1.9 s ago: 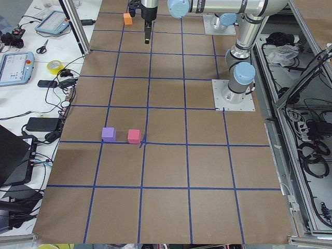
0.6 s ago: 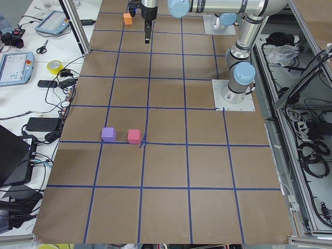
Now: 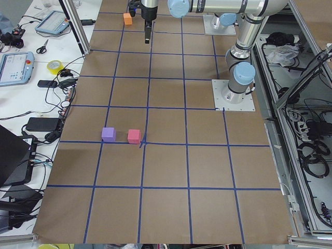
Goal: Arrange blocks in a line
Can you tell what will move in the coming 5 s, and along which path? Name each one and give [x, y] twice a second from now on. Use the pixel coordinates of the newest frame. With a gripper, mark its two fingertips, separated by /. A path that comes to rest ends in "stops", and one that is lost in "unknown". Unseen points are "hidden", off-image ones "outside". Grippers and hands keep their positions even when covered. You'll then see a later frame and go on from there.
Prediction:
orange block: [128, 19] [128, 19] [128, 19] [128, 19] [128, 19] [128, 19] [127, 19] [126, 21] [124, 25] [126, 37] [130, 51]
robot's right gripper: outside outside outside [134, 9]/[132, 2] [132, 16]/[130, 9] [128, 19]/[127, 13] [127, 22]/[126, 16] [125, 21]/[125, 16] [122, 24]/[122, 20] [123, 39]/[124, 35] [127, 53]/[129, 49]

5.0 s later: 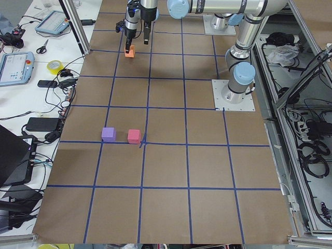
robot's left gripper: [146, 44]/[147, 34] [146, 45]/[147, 35] [140, 48]/[141, 38] [130, 57]/[131, 47] [124, 67]/[124, 57] [121, 59]/[122, 49] [124, 51]/[125, 42] [126, 53]/[127, 44] [129, 57]/[130, 49] [129, 57]/[130, 51] [126, 55]/[127, 50]
robot's right gripper: [127, 53]/[128, 49] [127, 53]/[129, 48] [128, 50]/[130, 43] [134, 34]/[136, 27] [148, 10]/[148, 2] [153, 1]/outside outside outside outside outside outside

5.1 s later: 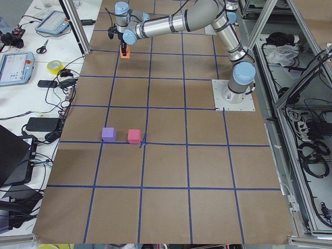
orange block: [125, 51] [122, 74] [118, 96] [117, 113] [117, 129] [118, 131] [118, 131] [119, 131] [120, 132] stops
robot's left gripper: [125, 56]/[125, 51] [121, 71]/[120, 66] [117, 100]/[117, 94] [116, 129]/[117, 122] [114, 137]/[116, 128] [117, 136]/[118, 127] [116, 135]/[117, 127] [117, 136]/[119, 128] [118, 137]/[121, 128] stops

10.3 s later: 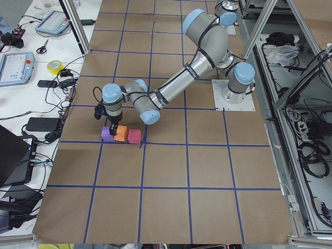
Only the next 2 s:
robot's left gripper: [115, 134]/[118, 121] [117, 116]/[122, 103] [129, 86]/[132, 73] [135, 49]/[137, 38] [146, 39]/[147, 29]

